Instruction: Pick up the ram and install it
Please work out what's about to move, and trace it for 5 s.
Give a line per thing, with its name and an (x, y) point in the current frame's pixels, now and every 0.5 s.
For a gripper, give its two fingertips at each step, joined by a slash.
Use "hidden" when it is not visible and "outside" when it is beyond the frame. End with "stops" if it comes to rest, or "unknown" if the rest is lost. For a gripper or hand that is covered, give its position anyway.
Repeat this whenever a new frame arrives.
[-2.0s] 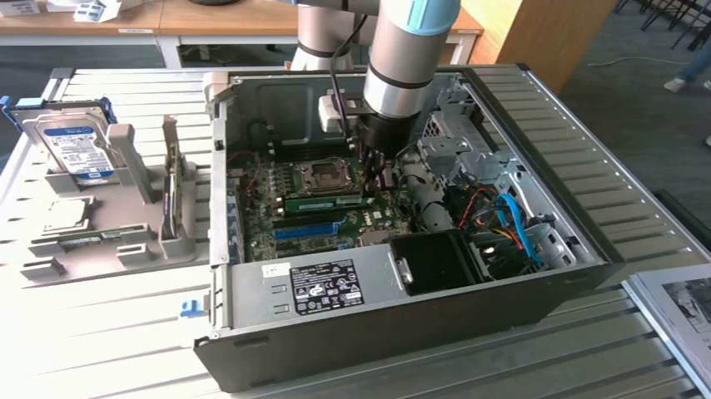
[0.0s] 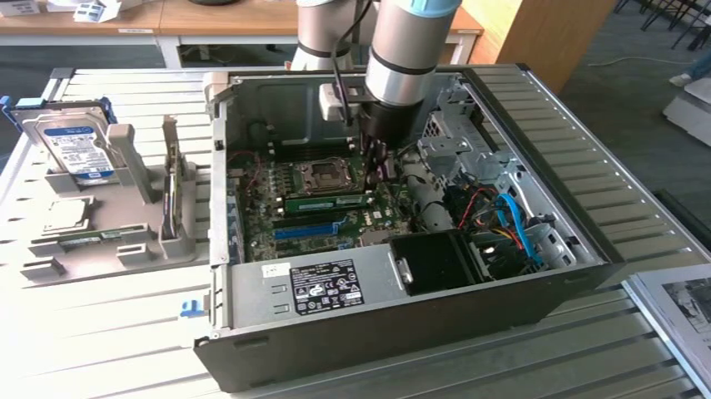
black robot gripper: (368, 191)/(367, 187) (368, 189)/(367, 186) (368, 188)/(367, 185) (368, 186)/(367, 183) (364, 186)/(363, 183) (358, 187)/(357, 183) (351, 187)/(350, 184) (344, 188)/(343, 185) (338, 188)/(337, 185) (332, 189)/(331, 185) (328, 189)/(327, 186)

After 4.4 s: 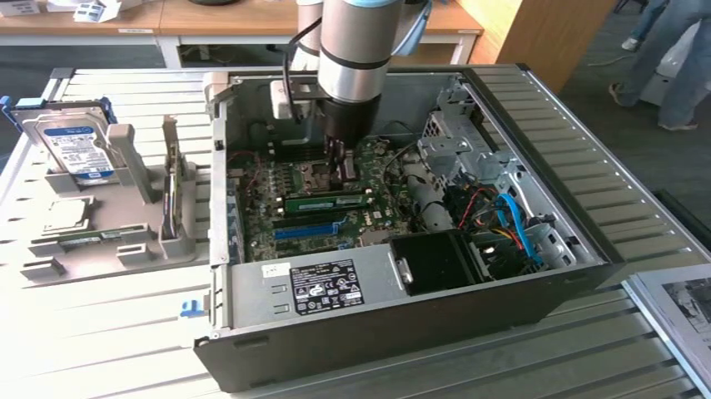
black robot gripper: (333, 188)/(332, 185) (329, 189)/(328, 186) (324, 190)/(323, 186) (319, 191)/(318, 187) stops

